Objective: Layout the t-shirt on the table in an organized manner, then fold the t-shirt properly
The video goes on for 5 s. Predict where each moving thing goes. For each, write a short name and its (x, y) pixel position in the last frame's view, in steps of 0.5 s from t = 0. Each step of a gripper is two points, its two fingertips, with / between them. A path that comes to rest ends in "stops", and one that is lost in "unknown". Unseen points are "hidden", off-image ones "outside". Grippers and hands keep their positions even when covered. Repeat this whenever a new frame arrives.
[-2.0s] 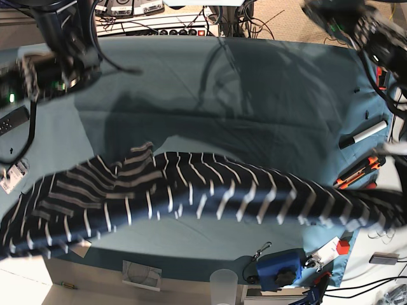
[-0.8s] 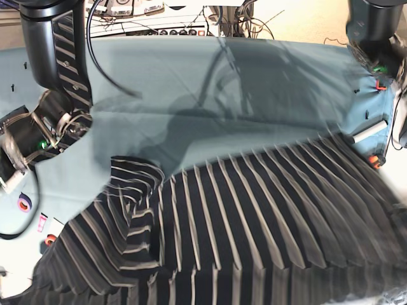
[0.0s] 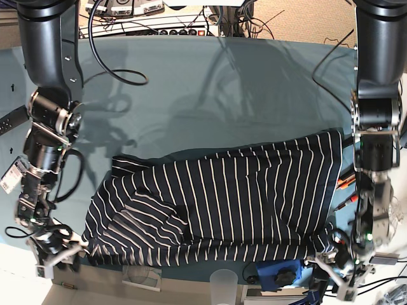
robot's left gripper: (334, 294)/(314, 291) (338, 288)/(328, 287) (336, 202)/(324, 198) (337, 115)/(325, 111) (363, 106)/(351, 103) (373, 107)/(361, 105) (371, 113)/(359, 110) (369, 113)/(358, 111) (364, 115)/(352, 113) (342, 131)/(327, 124) (323, 145)/(311, 135)
robot's right gripper: (80, 267)/(69, 265) (68, 257)/(56, 256) (46, 186)/(35, 185) (74, 122)/(63, 121) (112, 153)/(103, 151) (146, 161)/(138, 159) (144, 165)/(136, 161) (129, 166)/(121, 161) (133, 168)/(124, 164) stops

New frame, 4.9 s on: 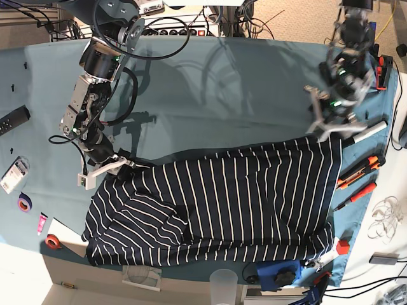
navy striped t-shirt: (219, 205) (218, 206) (218, 206) (210, 193) (197, 184) (191, 181) stops
robot's left gripper: (332, 143)/(318, 133) (323, 152)/(316, 147) (337, 143)/(336, 142) (341, 147)/(329, 141) (341, 125)/(328, 122) (332, 130)/(321, 131) (345, 127)/(322, 128) (335, 129)/(315, 134) (336, 125)/(321, 132) (322, 124)/(313, 130) (315, 121)/(315, 122)
robot's right gripper: (133, 166)/(124, 162) (123, 162)/(122, 161) (95, 169)/(95, 169) (73, 143)/(73, 143) (53, 117)/(53, 117) (46, 108)/(45, 108) stops

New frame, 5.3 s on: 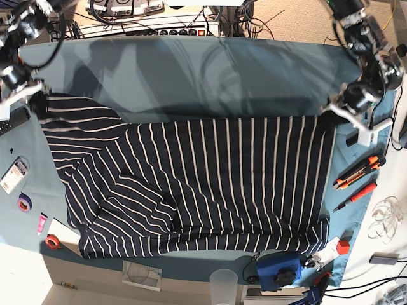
navy striped t-shirt: (192, 180) (191, 159) (189, 137) (190, 142) (189, 192) (208, 265) (264, 243) (273, 228) (270, 224) stops
robot's left gripper: (325, 132)/(324, 132) (334, 109)/(333, 109) (349, 89)/(348, 90) (356, 102)/(355, 102) (369, 203)/(368, 203) outside (405, 265)/(404, 265) (401, 191)/(400, 191) outside outside outside
robot's right gripper: (48, 109)/(47, 109) (37, 83)/(36, 83) (33, 55)/(33, 55) (1, 95)/outside outside outside outside outside (112, 164)/(107, 163) (165, 206)/(153, 206) (179, 205)/(167, 202)

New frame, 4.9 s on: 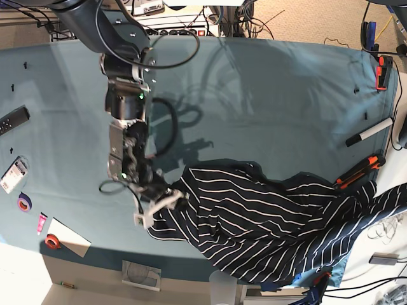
navy striped t-shirt: (270, 224) (270, 224) (270, 224) (270, 224) (270, 224) (266, 222) (252, 204) (234, 175) (222, 171) (215, 178) (226, 204)
robot's left gripper: outside outside outside outside outside outside outside (379, 134)/(378, 134) (347, 119)/(346, 119) (401, 186)/(399, 185) (392, 255)/(391, 255)
robot's right gripper: (186, 203)/(174, 201) (174, 203)/(162, 200) (159, 214)/(146, 210) (154, 201)/(144, 196) (171, 203)/(163, 199) (158, 206)/(157, 206) (71, 194)/(70, 194) (69, 137)/(69, 137) (69, 130)/(69, 130) (28, 181)/(27, 181) (37, 239)/(37, 239)

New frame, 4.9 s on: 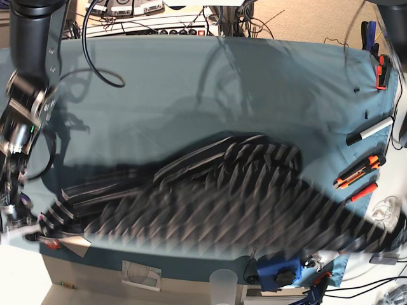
navy striped t-shirt: (226, 203) (228, 212) (229, 209) (229, 209) (229, 209) (224, 209) (201, 205) (201, 203) (213, 193) stops
robot's left gripper: (394, 248)/(393, 248) (387, 277)/(386, 277) (388, 270)/(387, 270) (387, 271)/(386, 271) (387, 271)/(386, 271) (386, 264)/(385, 264) (386, 264)/(385, 263) (386, 263)/(385, 263) (384, 264)/(383, 264) (386, 261)/(385, 261) (392, 261)/(390, 261)
robot's right gripper: (37, 235)/(37, 234) (43, 227)/(34, 224) (82, 174)/(74, 171) (120, 176)/(113, 171) (141, 190)/(138, 187) (98, 200)/(97, 200) (16, 197)/(15, 197) (23, 200)/(15, 197) (24, 177)/(16, 174) (63, 189)/(57, 188) (150, 117)/(143, 117)

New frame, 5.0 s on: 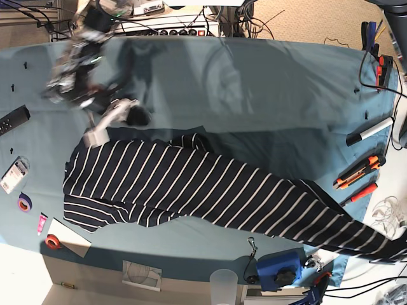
navy striped t-shirt: (213, 193) (221, 193) (221, 195) (219, 192) (207, 188) (203, 179) (206, 169) (207, 168) (213, 166) (218, 164) (218, 165)
robot's left gripper: (392, 261)/(390, 261) (404, 263)/(403, 262) (404, 263)/(403, 262) (404, 263)/(403, 262) (390, 228)/(389, 228) (370, 179)/(370, 179) (331, 124)/(330, 124) (324, 115)/(324, 115) (385, 139)/(384, 139) outside/(406, 147) outside/(406, 147)
robot's right gripper: (150, 117)/(143, 117) (193, 130)/(184, 131) (210, 152)/(206, 152) (186, 148)/(185, 149) (115, 174)/(114, 174) (50, 171)/(49, 171) (57, 153)/(57, 153) (71, 104)/(71, 104) (122, 85)/(113, 87) (141, 94)/(131, 96) (145, 108)/(135, 109)

